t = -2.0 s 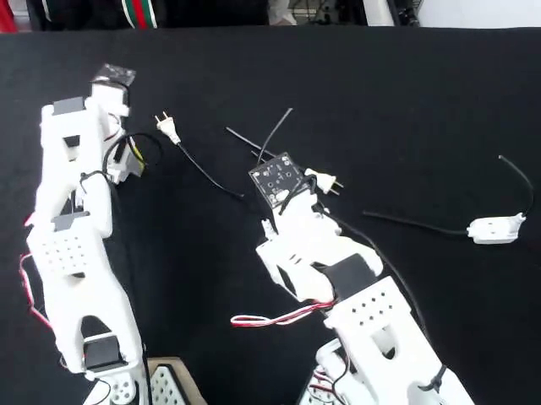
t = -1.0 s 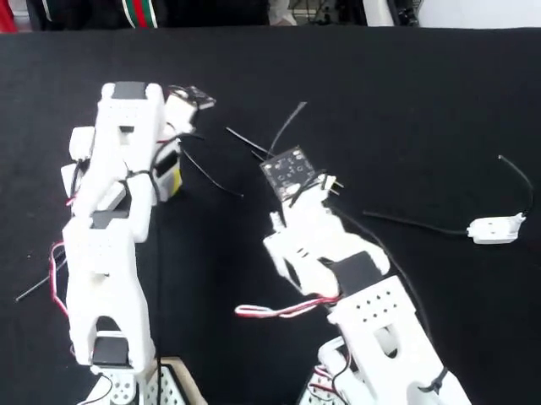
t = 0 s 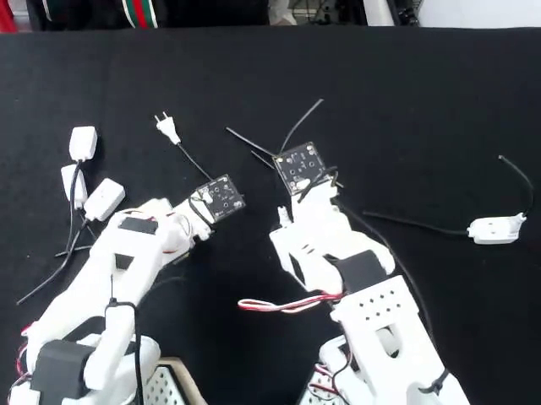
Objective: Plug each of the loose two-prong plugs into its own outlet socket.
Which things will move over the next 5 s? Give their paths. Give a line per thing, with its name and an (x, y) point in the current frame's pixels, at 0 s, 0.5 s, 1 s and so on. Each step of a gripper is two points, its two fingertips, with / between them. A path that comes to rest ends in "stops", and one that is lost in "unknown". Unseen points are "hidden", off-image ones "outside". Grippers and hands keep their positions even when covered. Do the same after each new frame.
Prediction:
white outlet socket with black cord: hidden hidden hidden (183, 234) (184, 264) (184, 264) (184, 264) (184, 264) (185, 262) (189, 253) (203, 250)
left gripper: (172, 256)/(159, 236) (196, 260)/(172, 230) (188, 263)/(170, 231) (172, 238)/(155, 219) (175, 246)/(158, 226) (169, 276)/(160, 243) (176, 293)/(169, 252) (197, 279)/(179, 248) (211, 267)/(186, 244) (203, 261)/(191, 241) (213, 261)/(201, 239)

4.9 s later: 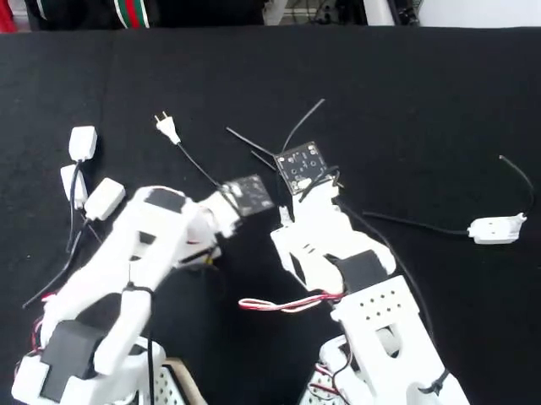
white outlet socket with black cord: (200, 252) (215, 243) stops
white two-prong plug with black cord: (285, 217) (291, 214) (289, 208) (229, 199) (204, 204) (207, 215) (218, 225) (224, 223) (225, 219) (226, 221) (228, 223)
left gripper: (210, 262)/(199, 240) (224, 256)/(209, 235) (216, 245)/(186, 224) (203, 250)/(163, 236) (206, 249)/(165, 236) (203, 251)/(165, 237) (164, 256)/(128, 245) (129, 268)/(94, 258) (122, 273)/(88, 264) stops
right gripper: (280, 220)/(292, 215) (286, 217)/(298, 213) (283, 209)/(296, 205) (219, 202)/(235, 194) (192, 205)/(210, 196) (196, 215)/(215, 207) (211, 228)/(225, 218) (220, 231)/(231, 221) (221, 229)/(232, 219) (222, 231)/(233, 221) (224, 233)/(235, 222)

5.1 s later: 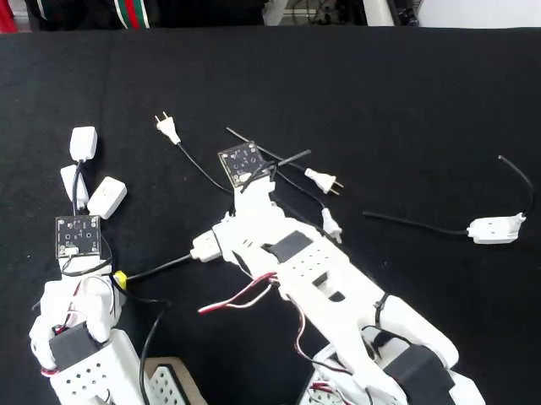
white outlet socket with black cord: (212, 244) (211, 244) (213, 247) (247, 254) (320, 264) hidden hidden hidden hidden (502, 267) (502, 267)
white two-prong plug with black cord: (228, 224) (228, 225) (222, 228) hidden hidden hidden hidden hidden hidden (530, 264) (530, 264)
right gripper: (224, 233)/(235, 223) (224, 234)/(235, 224) (225, 239)/(235, 229) (264, 250)/(273, 239) (361, 263)/(367, 251) (458, 272)/(461, 259) (500, 272)/(503, 259) (515, 272)/(519, 258) (511, 274)/(522, 255) (473, 255)/(495, 246) (392, 236)/(415, 227)

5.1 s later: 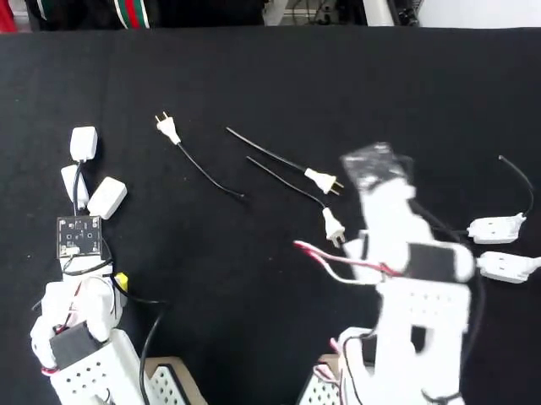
left gripper: (123, 275)/(89, 265) (123, 275)/(88, 265) (122, 275)/(88, 265) (122, 275)/(88, 265) (123, 275)/(88, 265) (123, 275)/(88, 265) (109, 254)/(73, 253) (93, 227)/(54, 237) (117, 207)/(74, 209) (135, 191)/(89, 189) (137, 187)/(93, 185)
right gripper: (374, 232)/(397, 223) (328, 213)/(350, 203) (324, 216)/(346, 206) (322, 225)/(343, 216) (320, 232)/(334, 225) (317, 224)/(330, 218) (302, 217)/(314, 210) (285, 212)/(296, 203) stops

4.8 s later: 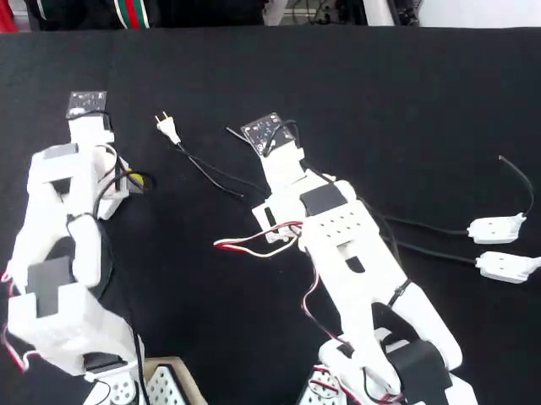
white outlet socket with black cord: hidden hidden hidden hidden (178, 243) (178, 237) (171, 233) (170, 251) hidden hidden (172, 203)
left gripper: (139, 183)/(92, 183) (135, 192)/(95, 189) (150, 205)/(126, 195) (172, 223)/(149, 212) (192, 239)/(170, 227) (190, 232)/(167, 221) (179, 235)/(157, 222) (197, 250)/(162, 230) (194, 246)/(160, 226) (195, 248)/(168, 224) (196, 251)/(176, 223)
right gripper: (286, 213)/(297, 204) (286, 213)/(297, 204) (286, 213)/(297, 204) (291, 214)/(303, 206) (297, 215)/(309, 208) (309, 205)/(321, 198) (309, 204)/(322, 197) (309, 204)/(322, 197) (309, 204)/(322, 197) (315, 202)/(327, 195) (320, 199)/(333, 193)

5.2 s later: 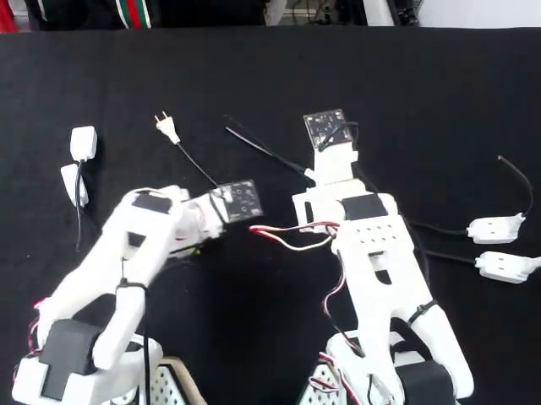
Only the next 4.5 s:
white outlet socket with black cord: (172, 203) (175, 200) (179, 197) (183, 196) (185, 197) (185, 197) (185, 197) (185, 197) (190, 203) hidden
left gripper: (196, 252)/(179, 222) (198, 252)/(179, 222) (201, 252)/(179, 221) (191, 233)/(168, 210) (178, 198)/(156, 186) (189, 205)/(167, 182) (195, 224)/(172, 188) (196, 225)/(175, 189) (193, 218)/(180, 194) (205, 257)/(194, 236)
right gripper: (322, 198)/(335, 192) (322, 194)/(335, 188) (322, 189)/(335, 183) stops

